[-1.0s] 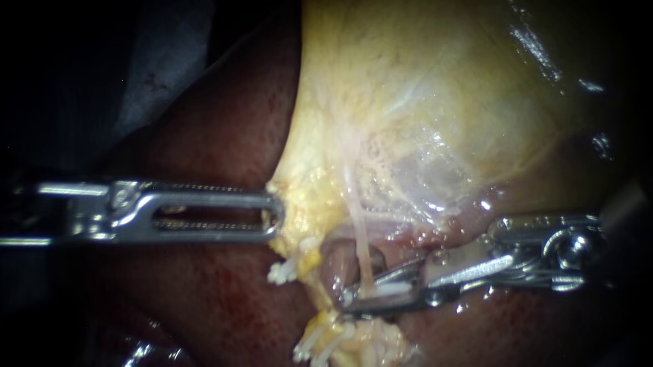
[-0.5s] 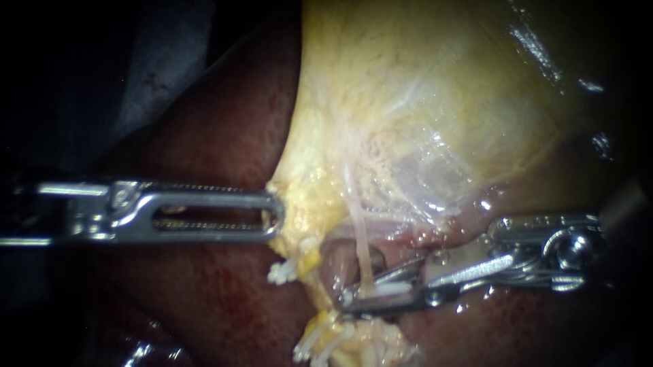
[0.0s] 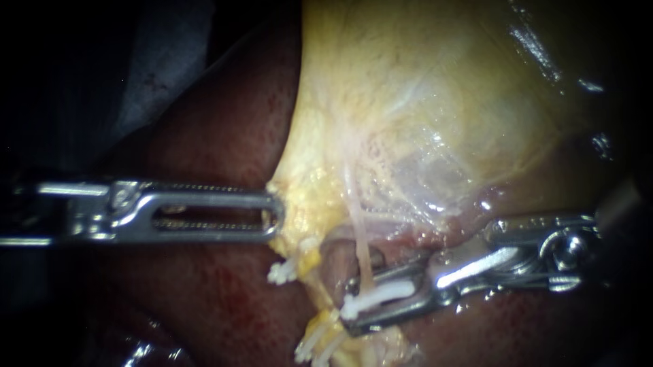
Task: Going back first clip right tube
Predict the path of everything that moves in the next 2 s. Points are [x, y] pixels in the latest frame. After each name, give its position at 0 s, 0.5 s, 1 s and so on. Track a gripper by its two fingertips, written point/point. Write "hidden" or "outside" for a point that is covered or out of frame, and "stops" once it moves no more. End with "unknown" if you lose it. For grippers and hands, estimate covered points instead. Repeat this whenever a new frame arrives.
right gripper: [349, 284]/[348, 329] [374, 253]/[376, 302] [399, 222]/[404, 276] [420, 186]/[426, 247] [431, 170]/[437, 237]

